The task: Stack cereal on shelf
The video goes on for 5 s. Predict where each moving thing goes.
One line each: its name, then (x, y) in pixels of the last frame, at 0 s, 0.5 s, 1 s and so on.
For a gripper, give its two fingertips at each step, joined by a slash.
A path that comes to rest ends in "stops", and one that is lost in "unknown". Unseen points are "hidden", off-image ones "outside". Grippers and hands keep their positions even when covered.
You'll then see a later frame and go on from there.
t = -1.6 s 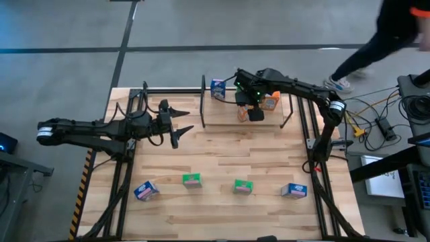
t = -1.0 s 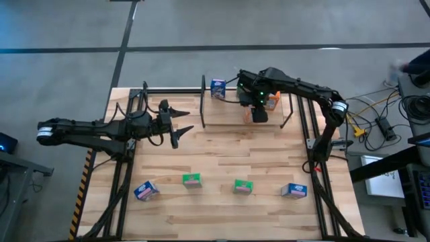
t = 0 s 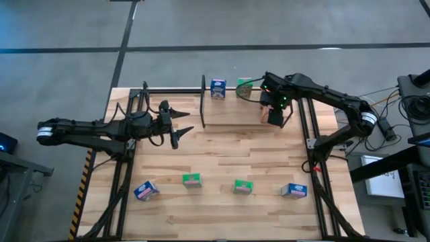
robot's left gripper: (190, 114)/(194, 126) (190, 114)/(194, 126) (190, 114)/(194, 126) (190, 114)/(194, 126) (190, 115)/(193, 126) (190, 115)/(193, 126) (190, 115)/(193, 126) (190, 115)/(193, 126) (190, 115)/(193, 127) (191, 121)/(194, 132) (209, 144)/(210, 155)
robot's right gripper: (270, 114)/(271, 108) (270, 113)/(270, 106) (269, 113)/(271, 106) (269, 111)/(270, 102) (269, 114)/(271, 108) (279, 118)/(279, 118) (279, 114)/(279, 114) (279, 112)/(279, 112) (277, 114)/(277, 114) (266, 118)/(266, 118) (256, 121)/(256, 121)

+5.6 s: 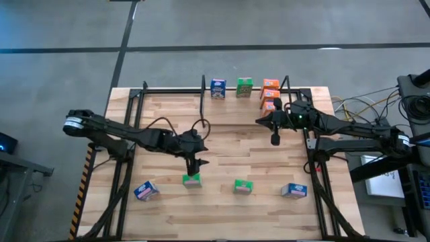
green cereal box: (192, 181) (192, 181) (192, 181) (192, 181) (192, 181) (192, 181) (193, 180) (192, 175) (187, 163) (185, 156) (185, 156)
robot's left gripper: (208, 151)/(209, 162) (196, 160)/(198, 172) (192, 172)/(196, 184) (190, 174)/(194, 188) (188, 171)/(191, 185) (189, 173)/(192, 184) (189, 174)/(192, 184) (193, 170)/(195, 180) (206, 146)/(208, 157) (187, 137)/(192, 146) (183, 136)/(187, 146)

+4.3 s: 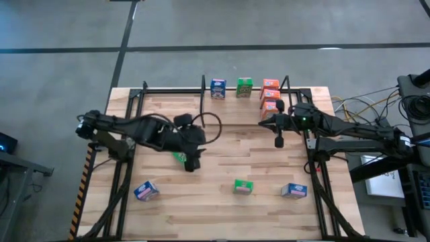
green cereal box: (185, 156) (185, 156) (185, 156) (185, 156) (185, 156) (186, 156) (188, 158) (194, 163) stops
robot's left gripper: (202, 137)/(204, 148) (184, 136)/(189, 145) (174, 125)/(180, 135) (169, 119)/(176, 128) (173, 146)/(178, 153) (175, 148)/(180, 156) (181, 151)/(185, 159) (190, 156)/(192, 164) (192, 151)/(194, 160) (188, 152)/(190, 161) (183, 148)/(188, 155)
robot's right gripper: (258, 124)/(258, 124) (258, 124)/(258, 124) (258, 123)/(258, 123) (258, 123)/(258, 123) (258, 123)/(258, 123) (258, 123)/(258, 123) (258, 123)/(258, 123) (258, 123)/(258, 123) (251, 121)/(251, 121) (239, 126)/(239, 126) (227, 136)/(227, 136)

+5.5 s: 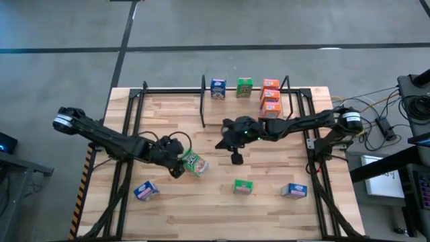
green cereal box: (194, 163) (194, 163) (193, 163) (194, 163) (196, 165) (201, 170) (199, 162) (197, 157) (196, 157) (198, 158) (200, 160)
robot's left gripper: (183, 154)/(187, 162) (183, 152)/(187, 160) (183, 150)/(188, 157) (184, 149)/(189, 156) (183, 147)/(188, 152) (182, 145)/(188, 149) (185, 151)/(190, 157) (184, 151)/(190, 158) (185, 149)/(190, 156) (184, 147)/(191, 152) (181, 141)/(189, 145)
robot's right gripper: (215, 148)/(215, 147) (208, 157)/(208, 157) (206, 163)/(206, 163) (205, 165)/(205, 165) (208, 167)/(208, 167) (212, 167)/(212, 167) (212, 168)/(212, 168) (212, 168)/(212, 168) (203, 163)/(203, 163) (207, 163)/(207, 163) (208, 165)/(208, 165)

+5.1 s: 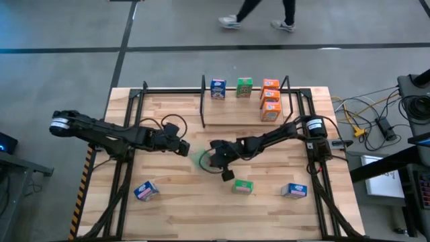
green cereal box: (200, 160) (196, 162) (194, 163) (194, 163) (192, 162) (190, 160) (187, 159) (184, 158) (181, 159) stops
robot's left gripper: (180, 140)/(189, 144) (190, 145)/(196, 151) (182, 157)/(185, 165) (182, 164)/(183, 165) (179, 162)/(179, 162) (179, 165)/(179, 165) (179, 165)/(179, 165) (175, 164)/(175, 164) (174, 166)/(174, 166) (186, 159)/(186, 160) (178, 160)/(180, 160)
robot's right gripper: (209, 166)/(209, 166) (210, 166)/(210, 166) (210, 166)/(210, 165) (209, 165)/(209, 165) (208, 164)/(208, 163) (207, 165)/(206, 160) (206, 167)/(207, 159) (201, 166)/(202, 156) (203, 165)/(203, 154) (208, 139)/(209, 127) (225, 121)/(227, 110)

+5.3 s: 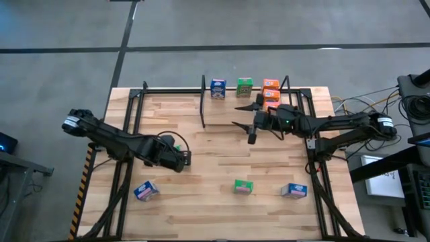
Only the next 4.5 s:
green cereal box: (179, 157) (179, 159) (179, 159) (179, 159) (180, 159) (181, 159) (188, 153) (202, 139) (220, 122) (238, 106)
robot's left gripper: (174, 160)/(182, 160) (173, 154)/(184, 154) (173, 155)/(185, 155) (173, 154)/(185, 154) (174, 154)/(186, 153) (175, 154)/(185, 154) (181, 152)/(188, 155) (202, 134)/(205, 142) (226, 118)/(226, 126) (240, 100)/(241, 108)
robot's right gripper: (232, 121)/(234, 109) (232, 121)/(234, 109) (232, 121)/(234, 109) (232, 121)/(234, 109) (232, 121)/(234, 109) (232, 121)/(234, 109) (232, 123)/(234, 111) (244, 128)/(244, 116) (258, 143)/(255, 131) (265, 146)/(263, 133)

